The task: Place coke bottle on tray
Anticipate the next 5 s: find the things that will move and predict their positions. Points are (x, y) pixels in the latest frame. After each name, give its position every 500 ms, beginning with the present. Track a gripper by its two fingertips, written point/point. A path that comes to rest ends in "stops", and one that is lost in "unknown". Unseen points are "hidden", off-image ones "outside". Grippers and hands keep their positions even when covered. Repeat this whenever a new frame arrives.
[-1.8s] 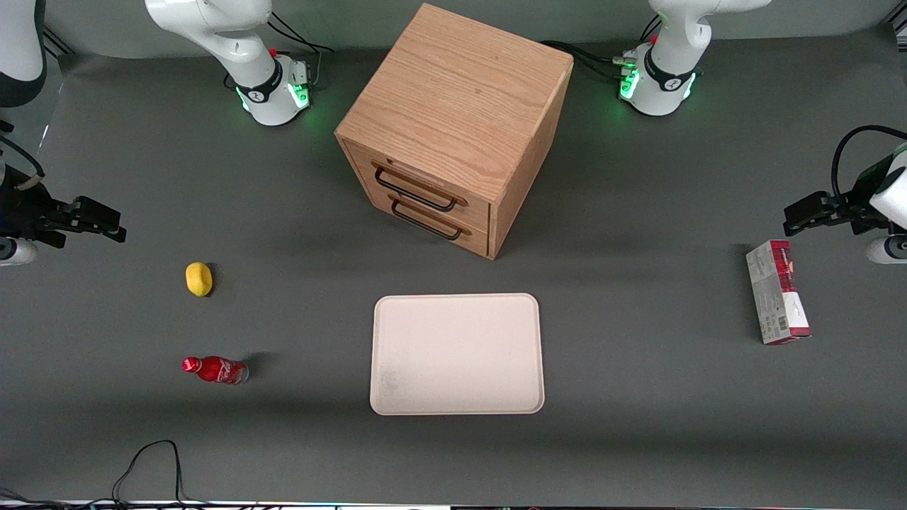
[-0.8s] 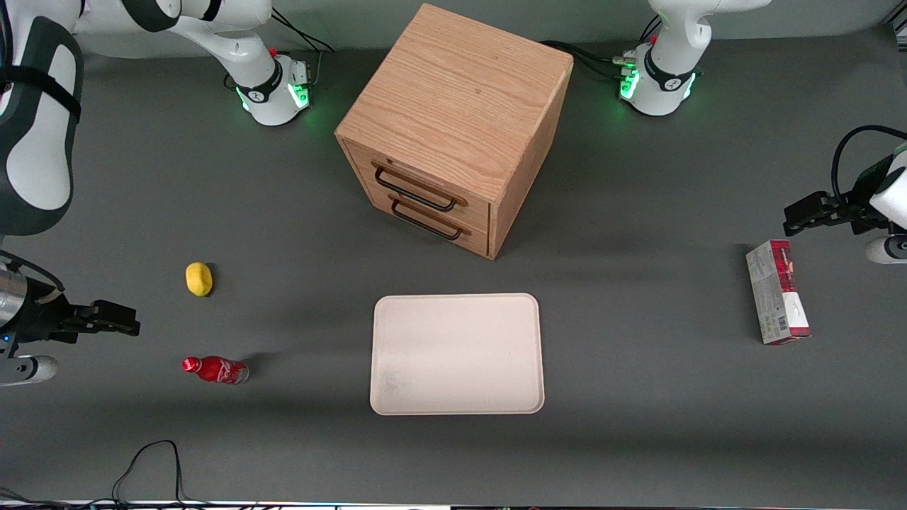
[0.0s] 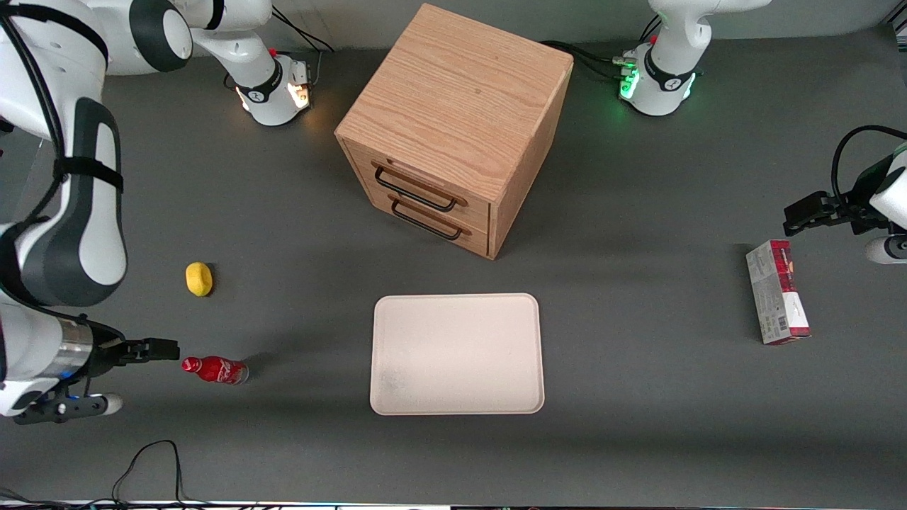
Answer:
red coke bottle: (218, 370) (218, 370) (218, 370) (218, 370) (218, 370) (218, 370) (204, 364) (139, 313) (199, 300) (289, 295) (360, 312)
gripper: (128, 360)/(177, 354) (163, 376)/(207, 371) (176, 378)/(218, 373) (175, 371)/(217, 367) (178, 372)/(214, 368) (192, 372)/(206, 370) (176, 368)/(191, 366) (94, 316)/(113, 311) (126, 301)/(146, 293) (279, 284)/(297, 273) (336, 301)/(353, 290)

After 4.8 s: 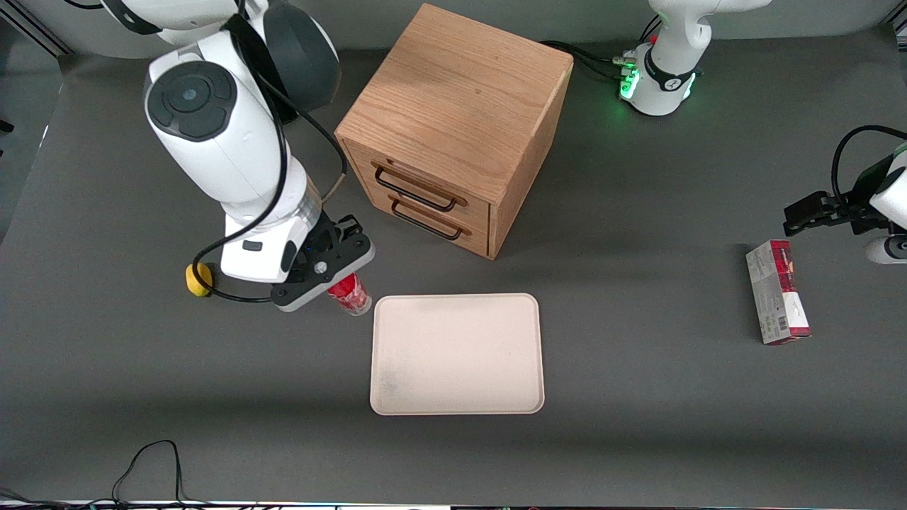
red coke bottle: (347, 290) (381, 350) (385, 367) stops
gripper: (327, 283)/(344, 272) (361, 344)/(376, 334) (376, 362)/(389, 353) (373, 371)/(389, 360) (355, 376)/(397, 351) (308, 327)/(358, 298) (201, 289)/(262, 267) (91, 268)/(152, 258) (73, 250)/(132, 244) (60, 249)/(118, 243) (65, 246)/(122, 242)

